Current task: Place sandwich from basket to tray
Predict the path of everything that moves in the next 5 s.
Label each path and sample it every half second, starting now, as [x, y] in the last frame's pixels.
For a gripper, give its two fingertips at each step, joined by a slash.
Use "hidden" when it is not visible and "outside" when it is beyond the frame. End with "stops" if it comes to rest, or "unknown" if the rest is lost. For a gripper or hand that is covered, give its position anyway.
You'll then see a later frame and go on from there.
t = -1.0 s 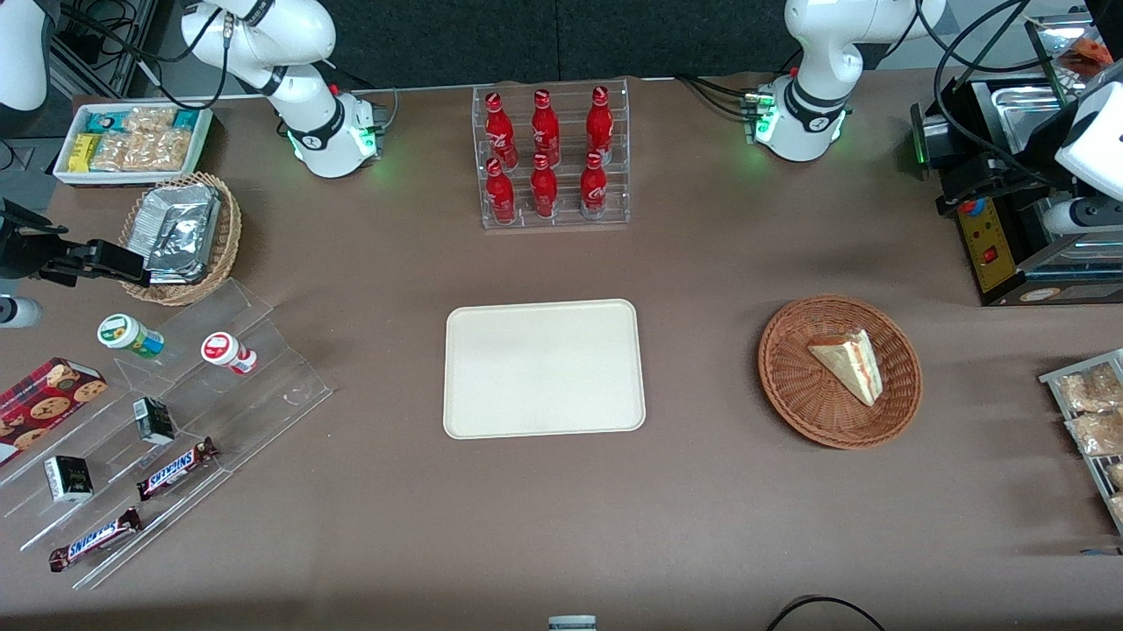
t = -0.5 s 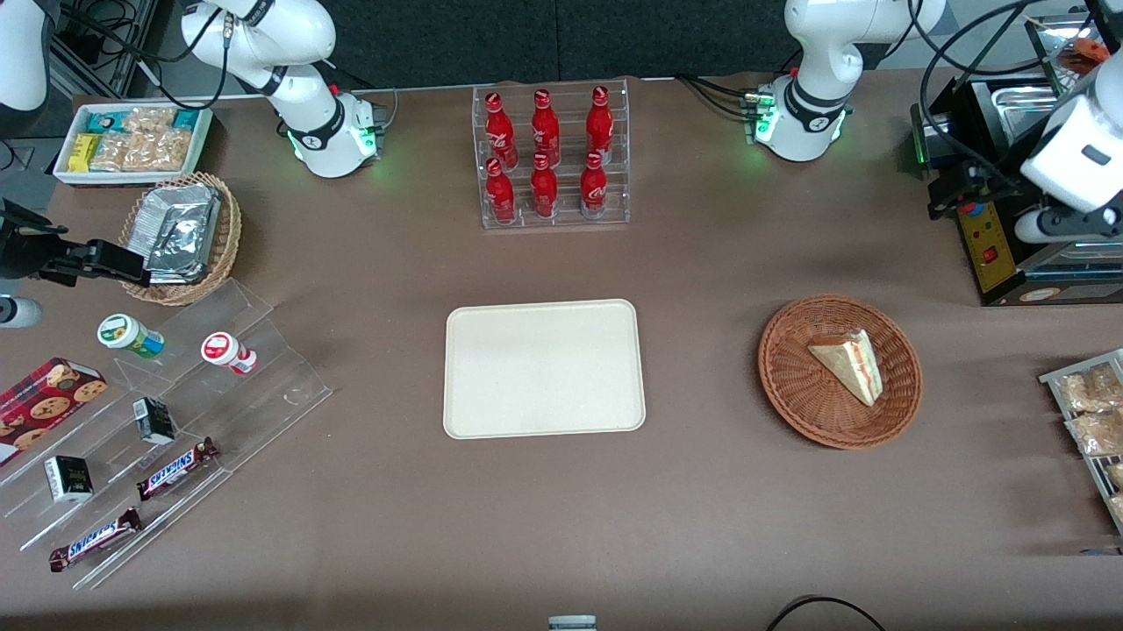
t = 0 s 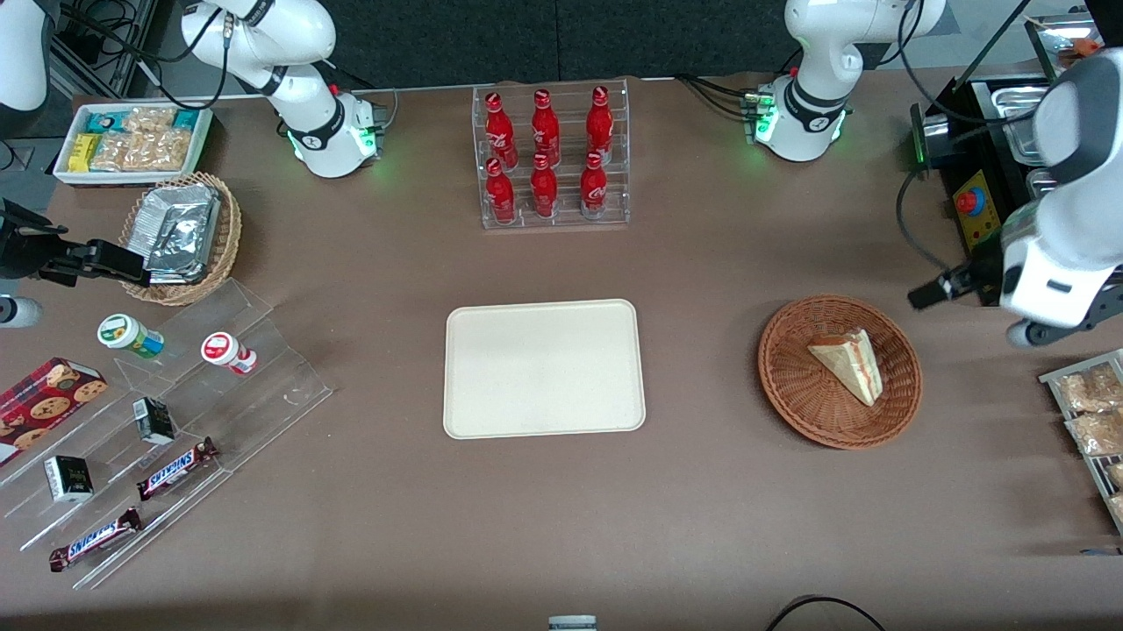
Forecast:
triangular sandwich: [851, 363] [851, 363] [851, 363] [851, 363] [851, 363] [851, 363] [847, 366] [826, 350] [721, 335] [609, 356] [582, 359]
gripper: [915, 300]/[971, 275] [879, 346]/[915, 311] [859, 346]/[892, 313] [851, 361]/[882, 329] [843, 360]/[873, 329] [839, 357]/[860, 332] [842, 356]/[850, 345] [825, 329]/[832, 323] [712, 308]/[720, 305] [601, 324]/[609, 321] [573, 334]/[580, 332]

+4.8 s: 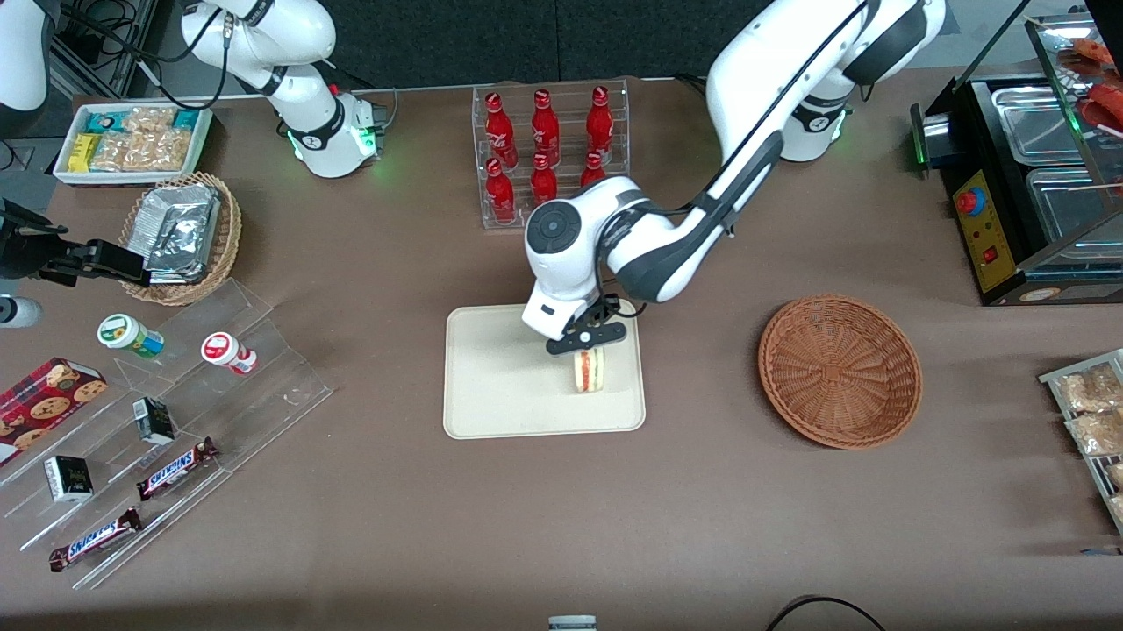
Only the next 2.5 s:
gripper: [583, 331]/[590, 329] [567, 340]/[574, 338] [556, 347]/[588, 338] [604, 328]/[655, 299] [762, 258]/[824, 223] [883, 205]/[956, 183]

